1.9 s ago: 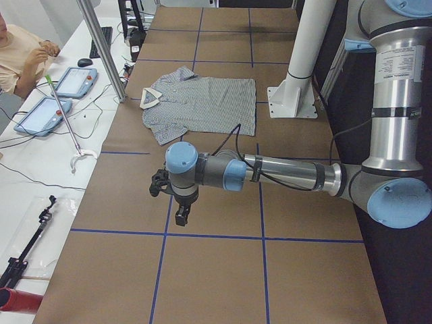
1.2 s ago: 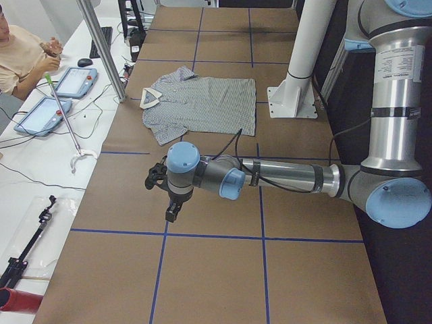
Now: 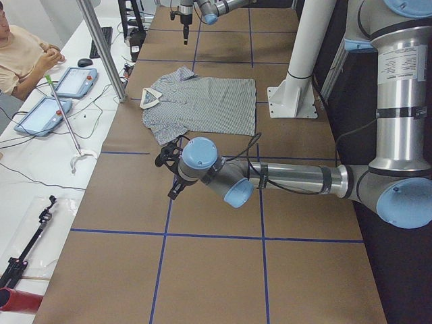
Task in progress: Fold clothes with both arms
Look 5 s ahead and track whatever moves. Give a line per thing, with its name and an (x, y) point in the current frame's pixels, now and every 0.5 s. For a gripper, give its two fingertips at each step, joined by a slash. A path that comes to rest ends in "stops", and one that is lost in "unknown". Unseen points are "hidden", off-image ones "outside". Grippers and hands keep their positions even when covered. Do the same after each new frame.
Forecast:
robot's left gripper: (175, 193)/(189, 174) (179, 191)/(193, 172) (179, 191)/(193, 172) (179, 191)/(193, 172) (179, 190)/(193, 171) (179, 188)/(194, 170) (179, 189)/(194, 170) (180, 190)/(194, 172) (180, 190)/(194, 171) (179, 189)/(194, 170) (172, 179)/(185, 160)
robot's right gripper: (186, 46)/(187, 41) (176, 59)/(179, 54) (181, 70)/(184, 65) (183, 71)/(186, 67) (182, 69)/(185, 65) (184, 68)/(185, 66) (183, 68)/(183, 68) (182, 68)/(182, 68) (181, 73)/(181, 73) (175, 81)/(175, 81) (174, 87)/(176, 85)

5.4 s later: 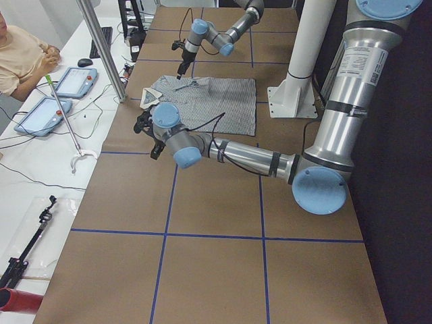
robot's left gripper: (157, 156)/(167, 139) (156, 135)/(162, 122) (157, 142)/(161, 131) (158, 147)/(162, 137) (160, 146)/(163, 138) (159, 132)/(159, 132) (160, 117)/(160, 117) (169, 111)/(169, 111) (171, 111)/(171, 111) (174, 104)/(175, 96) (186, 102)/(188, 91)
robot's right gripper: (178, 81)/(183, 76) (188, 64)/(192, 61) (189, 62)/(194, 58) (189, 62)/(194, 59) (189, 63)/(194, 59) (189, 63)/(194, 59) (189, 64)/(194, 60) (189, 65)/(193, 61) (189, 65)/(193, 61) (192, 68)/(197, 65) (223, 80)/(229, 76)

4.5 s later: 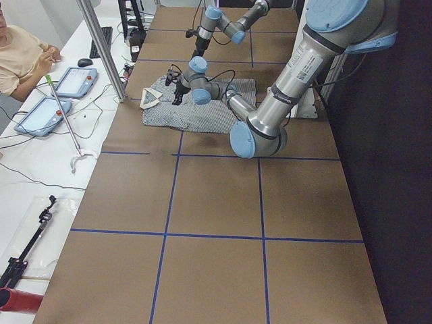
robot's left gripper: (175, 104)/(177, 96) (186, 102)/(188, 91) (187, 105)/(189, 94) (187, 109)/(189, 98) (187, 109)/(189, 98) (187, 109)/(189, 98) (187, 110)/(189, 99) (187, 110)/(189, 99) (187, 111)/(189, 99) (196, 105)/(196, 93) (232, 108)/(230, 97)
robot's right gripper: (193, 69)/(198, 66) (225, 80)/(231, 76) (242, 78)/(247, 75) (246, 80)/(250, 77) (248, 81)/(252, 78) (250, 82)/(253, 79) (251, 82)/(254, 80) (251, 82)/(254, 80) (253, 81)/(253, 81) (253, 78)/(253, 78) (254, 75)/(254, 74)

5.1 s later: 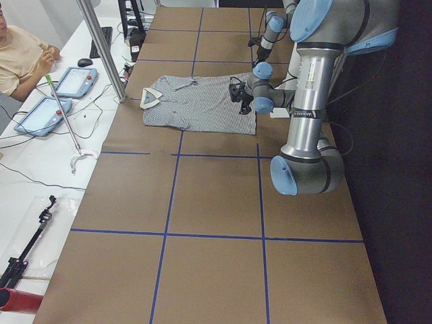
robot's left gripper: (239, 113)/(237, 102) (251, 125)/(249, 116) (253, 131)/(251, 122) (254, 134)/(251, 126) (254, 135)/(252, 127) (254, 136)/(252, 130) (254, 132)/(254, 132) (262, 118)/(262, 118) (275, 104)/(275, 104) (230, 102)/(230, 102) (188, 113)/(188, 113)
robot's right gripper: (254, 74)/(254, 74) (254, 74)/(255, 74) (255, 74)/(255, 74) (255, 74)/(255, 74) (255, 75)/(255, 74) (255, 74)/(255, 74) (255, 74)/(255, 74) (258, 73)/(258, 73) (260, 63)/(260, 63) (232, 64)/(232, 64) (199, 68)/(199, 68)

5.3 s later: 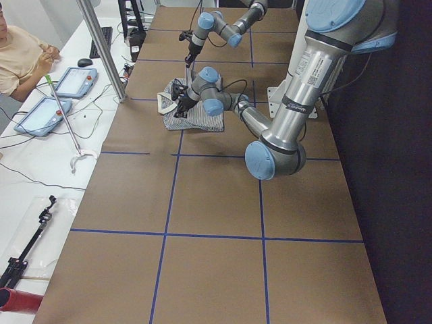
robot's left gripper: (175, 117)/(175, 117) (168, 125)/(168, 125) (167, 129)/(167, 128) (167, 130)/(167, 127) (167, 125)/(167, 121) stops
robot's right gripper: (187, 68)/(188, 68) (177, 73)/(177, 72) (174, 74)/(175, 74) (172, 77)/(175, 75) (174, 75)/(178, 73) (194, 73)/(200, 71) (205, 78)/(210, 76) (209, 79)/(213, 77) (213, 78)/(217, 76) stops

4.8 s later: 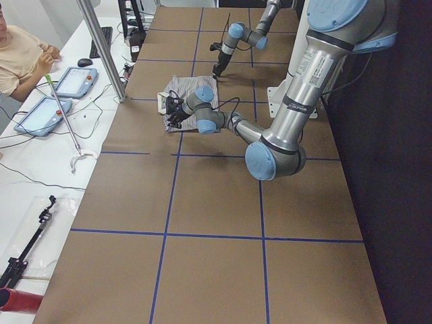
striped polo shirt: (191, 104) (191, 104) (191, 103) (199, 97) (211, 90) (220, 90) (228, 89) (232, 88) stops
robot's left gripper: (169, 126)/(169, 121) (169, 126)/(169, 122) (169, 127)/(169, 122) (169, 127)/(169, 122) (170, 123)/(170, 118) (179, 108)/(179, 103) (213, 102)/(212, 95) (233, 109)/(229, 101) (241, 115)/(237, 108) (232, 120)/(228, 113) (231, 120)/(227, 113)
robot's right gripper: (214, 79)/(218, 77) (215, 79)/(218, 77) (215, 77)/(216, 77) (218, 73)/(218, 73) (247, 63)/(247, 63) (271, 63)/(272, 62) (250, 57)/(255, 55) (236, 54)/(241, 52) (233, 53)/(237, 51) stops

